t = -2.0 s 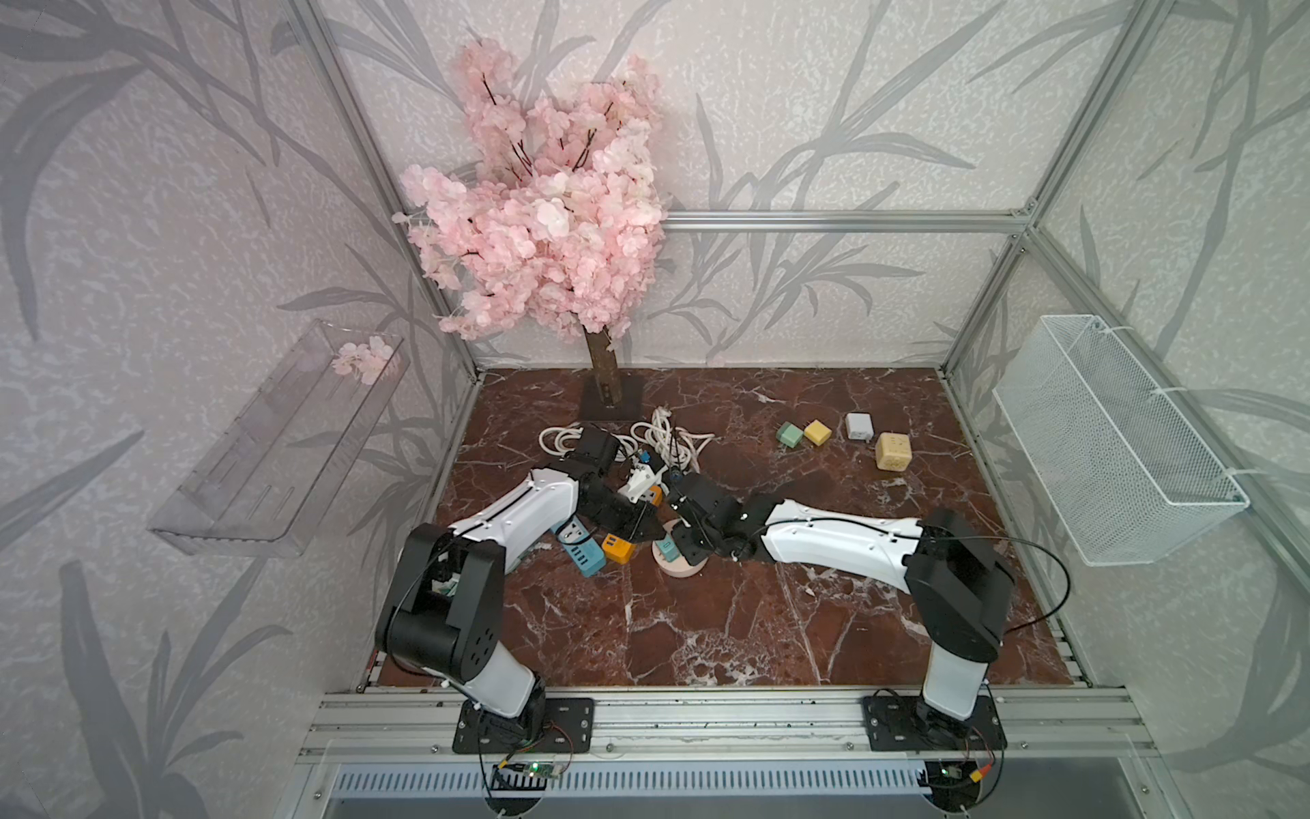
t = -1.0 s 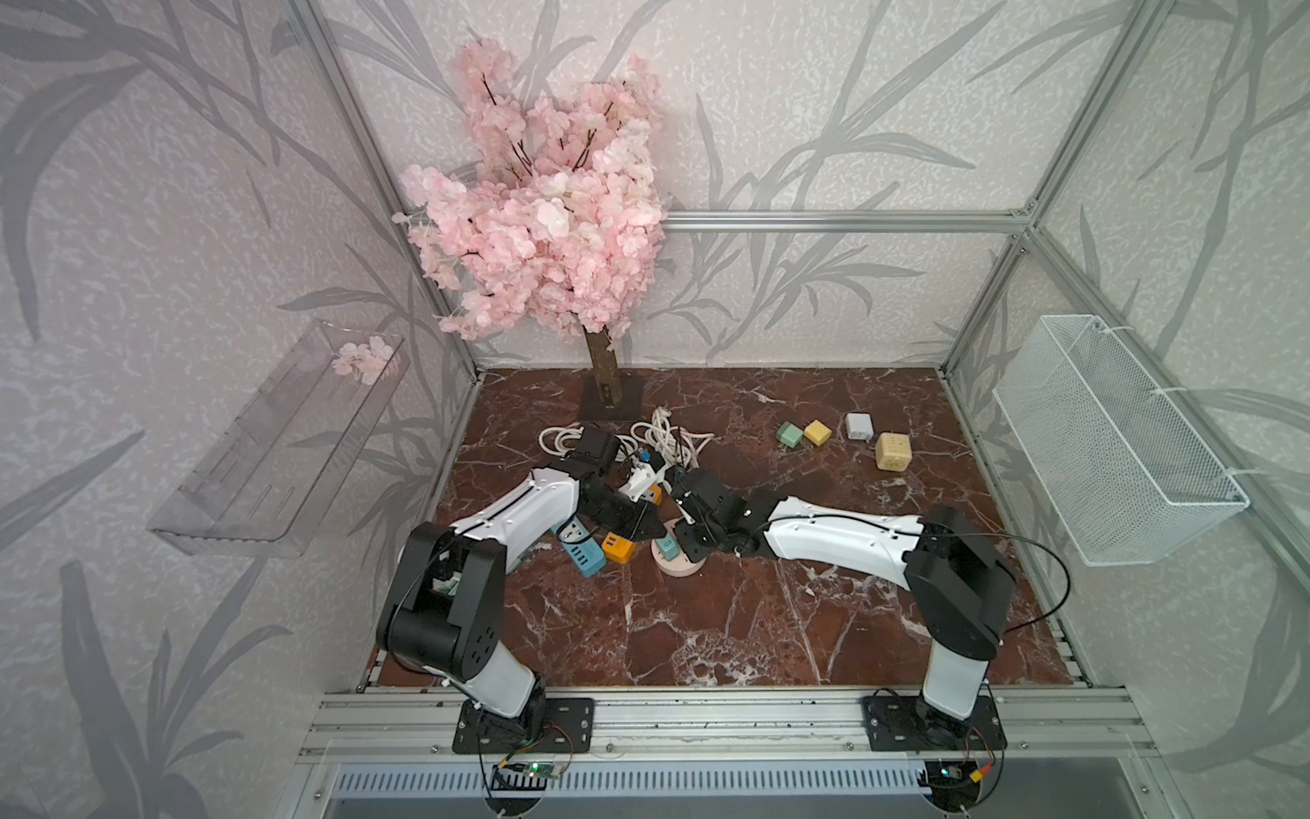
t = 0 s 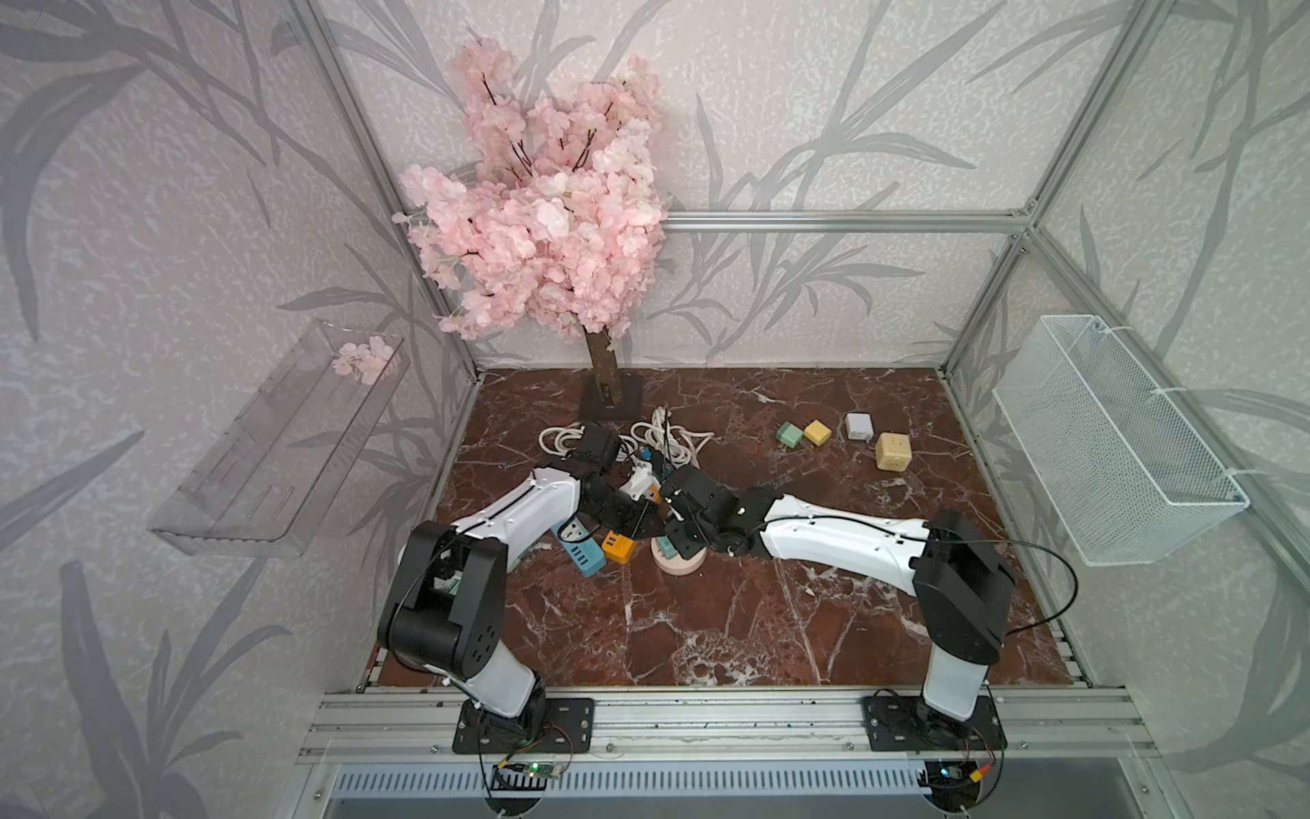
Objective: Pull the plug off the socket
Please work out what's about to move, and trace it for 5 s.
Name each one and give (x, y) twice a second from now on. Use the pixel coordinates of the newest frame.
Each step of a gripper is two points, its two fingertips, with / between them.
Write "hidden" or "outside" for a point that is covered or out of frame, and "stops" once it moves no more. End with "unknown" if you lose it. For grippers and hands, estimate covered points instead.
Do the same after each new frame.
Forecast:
blue cube plug: hidden hidden (772, 489) (781, 483) (791, 477) (796, 473) hidden (796, 473) stops
left gripper: (657, 538)/(667, 530) (657, 538)/(667, 530) (657, 538)/(667, 530) (648, 539)/(662, 522) (638, 540)/(656, 513) (628, 538)/(649, 507) (618, 532)/(639, 504) (608, 524)/(623, 497) stops
right gripper: (684, 557)/(671, 532) (716, 528)/(708, 504) (776, 498)/(774, 477) (787, 487)/(784, 466) (798, 477)/(794, 455) (796, 481)/(789, 458) (774, 505)/(761, 482) (722, 557)/(706, 533) (684, 581)/(663, 558) (676, 578)/(653, 555) (673, 570)/(652, 547)

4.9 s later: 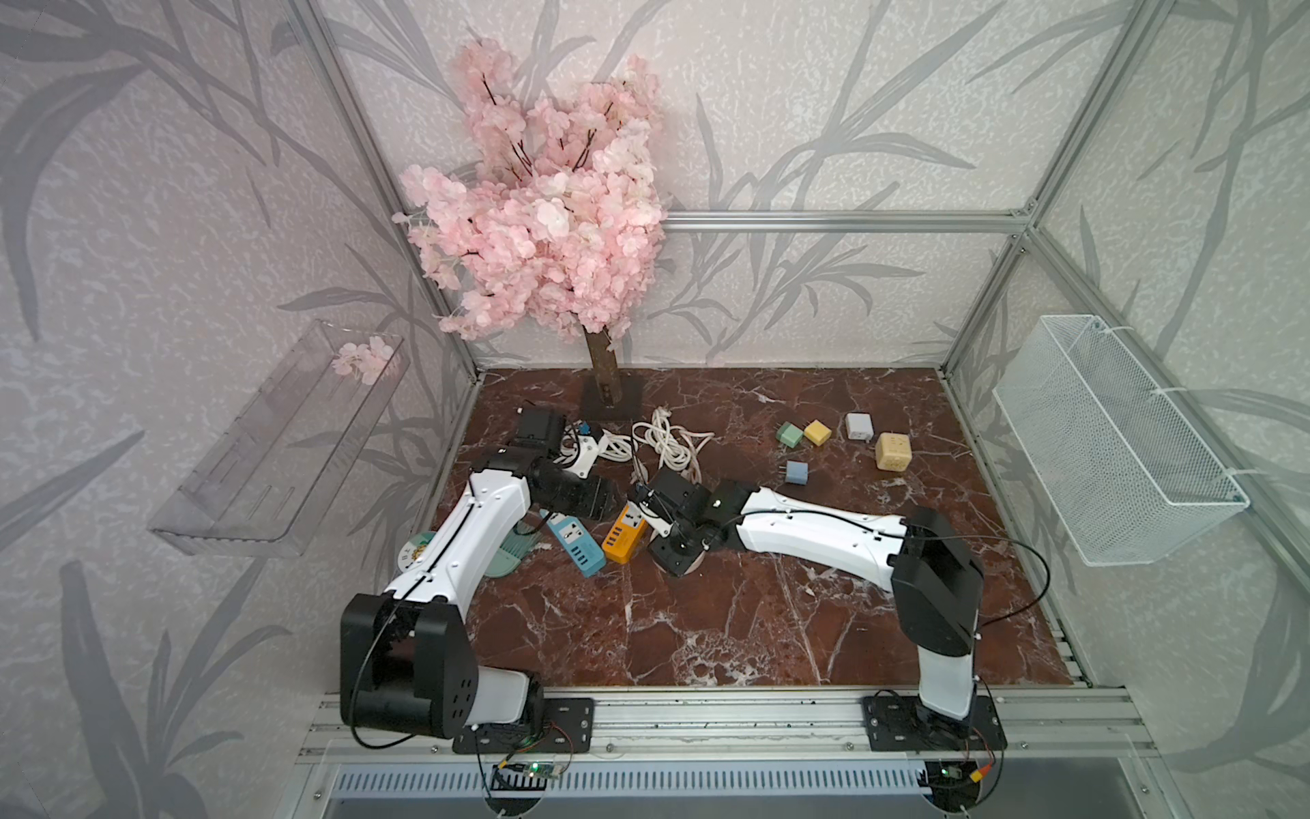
round pink socket: (678, 547) (678, 547) (676, 545) (691, 552) (708, 561) stops
left gripper: (610, 520)/(624, 495) (610, 520)/(624, 495) (609, 521)/(623, 497) (631, 532)/(645, 509) (661, 541)/(673, 523) (676, 540)/(685, 527) stops
right gripper: (673, 571)/(651, 549) (673, 562)/(654, 541) (673, 560)/(654, 538) (690, 570)/(669, 547) (708, 579)/(688, 557) stops

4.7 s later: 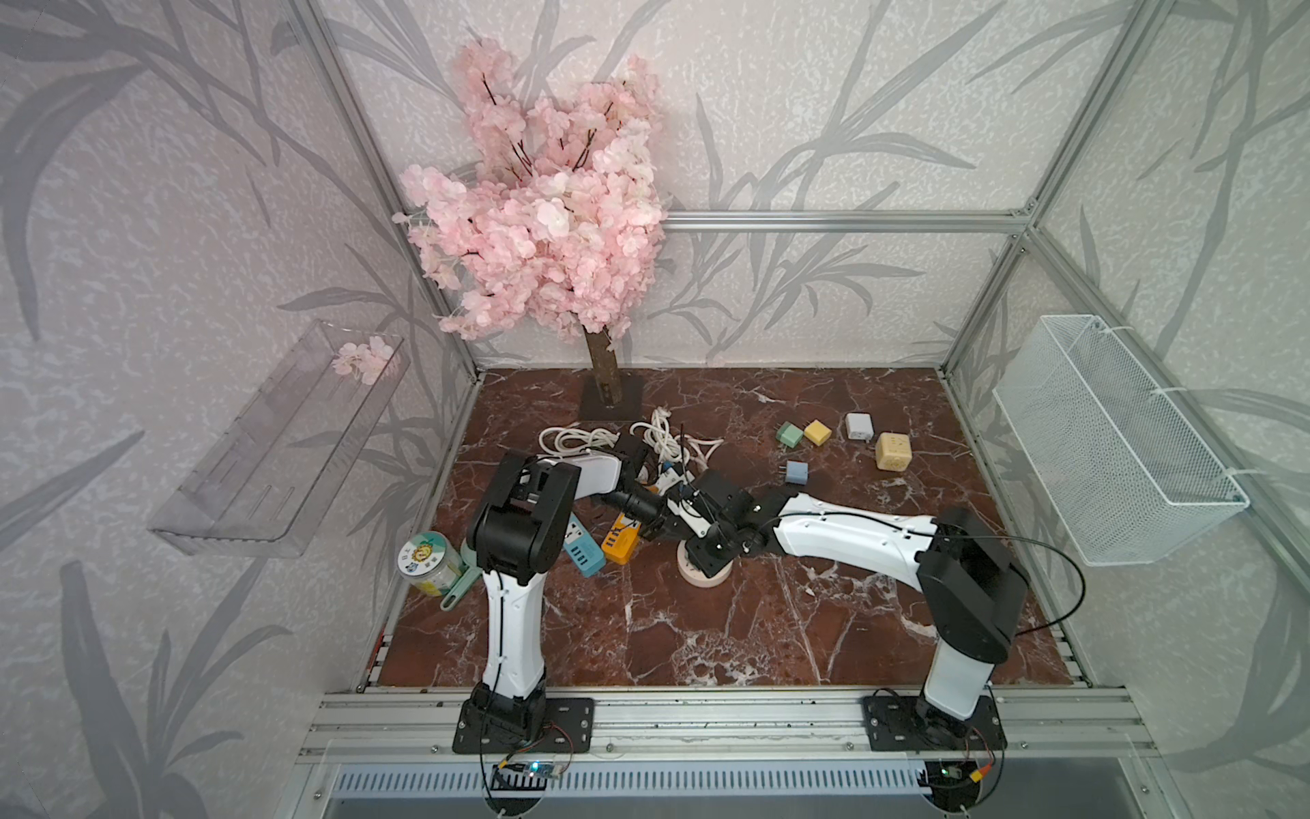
teal cube plug: hidden hidden hidden hidden hidden hidden (694, 524) (745, 516) (817, 498) (838, 491) (839, 474)
left gripper: (682, 545)/(690, 534) (682, 545)/(690, 534) (682, 545)/(690, 534) (682, 545)/(690, 534) (682, 545)/(690, 534) (682, 543)/(690, 534) (682, 543)/(690, 534) (706, 516)/(716, 504) (688, 510)/(716, 489) (654, 548)/(676, 526) (639, 565)/(658, 540)
right gripper: (708, 573)/(688, 551) (702, 588)/(682, 565) (702, 589)/(682, 567) (707, 579)/(686, 557) (703, 592)/(683, 569) (710, 568)/(690, 544) (706, 545)/(692, 520) (749, 528)/(747, 506) (819, 510)/(825, 487) (838, 503)/(847, 482) (841, 485)/(851, 465)

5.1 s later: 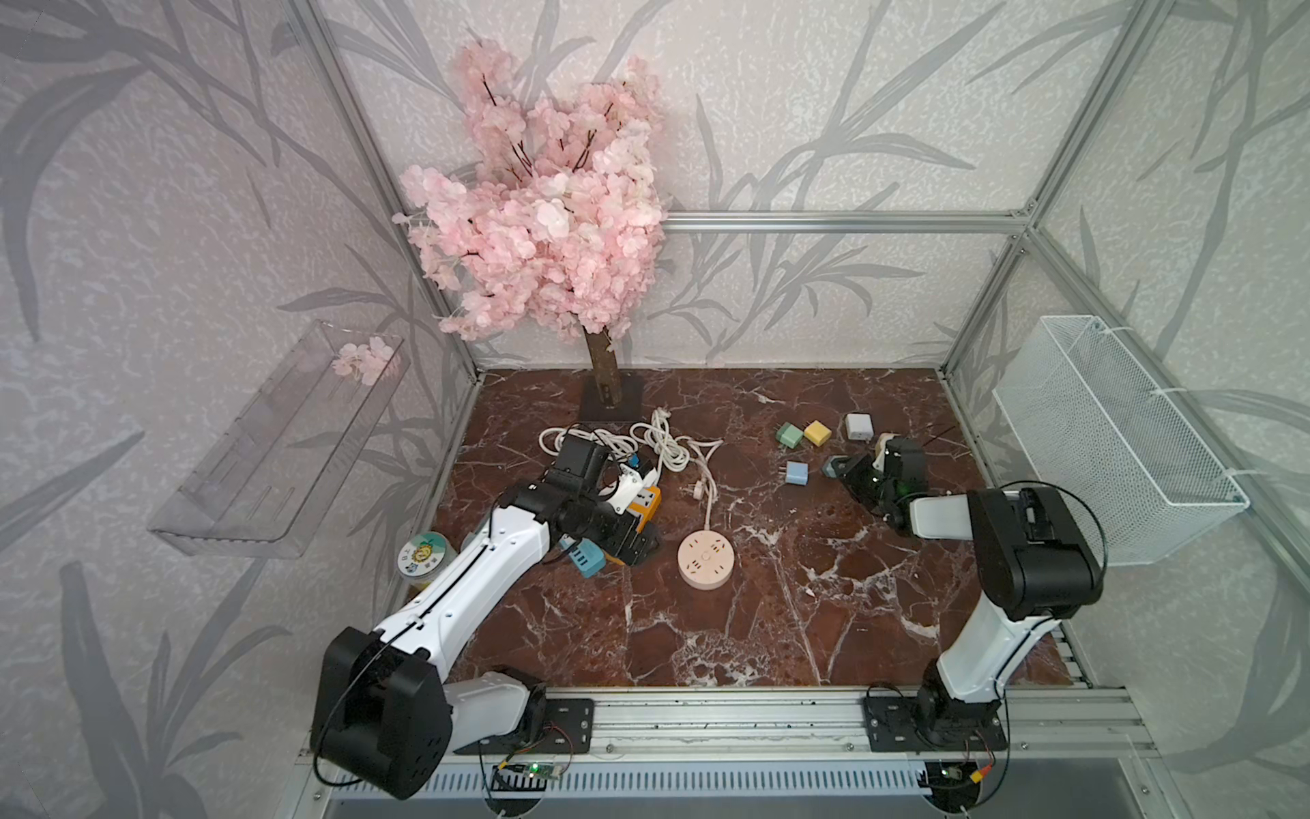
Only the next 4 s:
left gripper: (639, 565)/(659, 538) (635, 559)/(657, 534) (626, 549)/(647, 520) (588, 543)/(600, 514) (573, 536)/(588, 511) (566, 515)/(586, 498) stops
right gripper: (837, 477)/(847, 459) (832, 469)/(841, 448) (825, 481)/(831, 455) (816, 529)/(810, 502) (820, 537)/(808, 511) (834, 525)/(825, 499) (841, 518)/(835, 491) stops

